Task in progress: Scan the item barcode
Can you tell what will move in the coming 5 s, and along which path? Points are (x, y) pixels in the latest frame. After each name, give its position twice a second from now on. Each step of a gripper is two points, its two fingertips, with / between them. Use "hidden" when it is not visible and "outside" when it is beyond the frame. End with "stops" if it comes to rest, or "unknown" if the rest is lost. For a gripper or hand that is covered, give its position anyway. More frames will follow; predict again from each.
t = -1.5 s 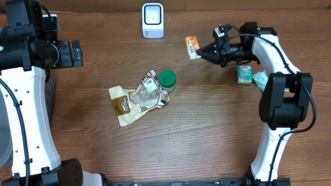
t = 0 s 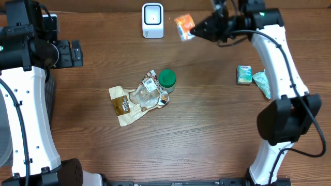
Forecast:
small orange packet: (185, 27) (171, 15) (157, 4) (152, 6) (153, 8) (171, 18) (234, 56) (236, 78) (244, 79) hidden hidden
small teal tissue pack: (244, 75) (244, 75) (244, 75) (244, 75) (244, 75) (244, 75) (245, 75) (247, 75) hidden (258, 75) (258, 75)
robot's right gripper: (190, 31)/(190, 31) outside (162, 4)/(162, 4) (158, 9)/(158, 9) (158, 15)/(158, 15) (183, 22)/(183, 22) (243, 60)/(243, 60) (243, 83)/(243, 83) (245, 84)/(255, 87) (212, 61)/(224, 61) (160, 70)/(182, 61)

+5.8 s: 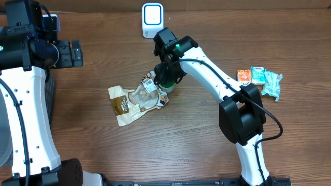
jar with green lid: (167, 82) (180, 87) (180, 88) (183, 87) (183, 86) (183, 86) (184, 83) (185, 82) (184, 83) stops
robot's right gripper: (162, 81)/(172, 76) (177, 88)/(185, 78) (178, 92)/(181, 77) (181, 91)/(187, 72) (170, 77)/(192, 73) (177, 84)/(192, 83) (178, 82)/(190, 77) (179, 86)/(186, 74) (177, 88)/(185, 76) (177, 90)/(189, 78) (178, 87)/(187, 79)

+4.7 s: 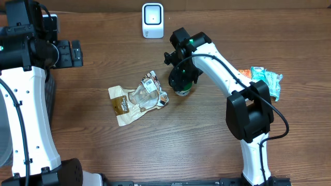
jar with green lid: (183, 85) (179, 85) (169, 85) (167, 53) (171, 41) (171, 41) hidden hidden hidden hidden (148, 25)
robot's right gripper: (177, 90)/(189, 78) (178, 87)/(187, 79) (166, 82)/(174, 77) (172, 47)/(174, 48) (179, 37)/(177, 38) (169, 31)/(176, 31) outside (155, 7)/outside (155, 5)/outside (152, 11)/outside (143, 27)/(153, 16)

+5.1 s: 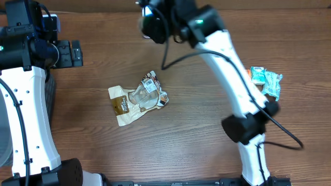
jar with green lid: (148, 25) (198, 57) (222, 70) (230, 75) (228, 77) stops
robot's right gripper: (150, 32)/(161, 22) (194, 55)/(207, 50) (223, 70)/(236, 70) (225, 72)/(238, 72) (223, 73)/(236, 73) (219, 71)/(244, 72) (173, 55)/(192, 59) (120, 81)/(138, 77) (108, 106)/(128, 104) (137, 103)/(154, 102) (158, 87)/(173, 85)

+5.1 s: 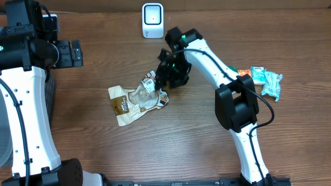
beige and brown snack pouch: (139, 99) (137, 100) (136, 100) (139, 100) (140, 100) (140, 100) (140, 100) (140, 100) (140, 101) (141, 104) (140, 110)
robot's right gripper: (158, 90)/(169, 89) (162, 100)/(167, 100) (163, 101)/(163, 101) (170, 78)/(170, 78) (155, 88)/(169, 82) (156, 88)/(166, 83) (154, 86)/(162, 81) (153, 85)/(160, 81) (155, 87)/(155, 87) (159, 77)/(159, 77) (143, 86)/(143, 86)

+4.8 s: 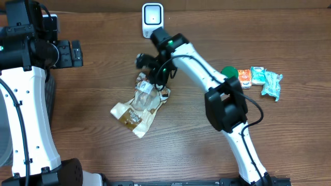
beige and brown snack pouch: (141, 105) (139, 112) (139, 112) (139, 112) (139, 112) (139, 112) (139, 112) (132, 109) (130, 104) (148, 98) (148, 95)
robot's right gripper: (152, 82)/(152, 82) (136, 84)/(138, 71) (162, 75)/(182, 73) (158, 100)/(169, 99) (156, 90)/(168, 88) (155, 109)/(174, 109) (149, 109)/(163, 113) (128, 119)/(133, 120) (148, 109)/(148, 109) (162, 99)/(163, 98) (156, 94)/(170, 95)

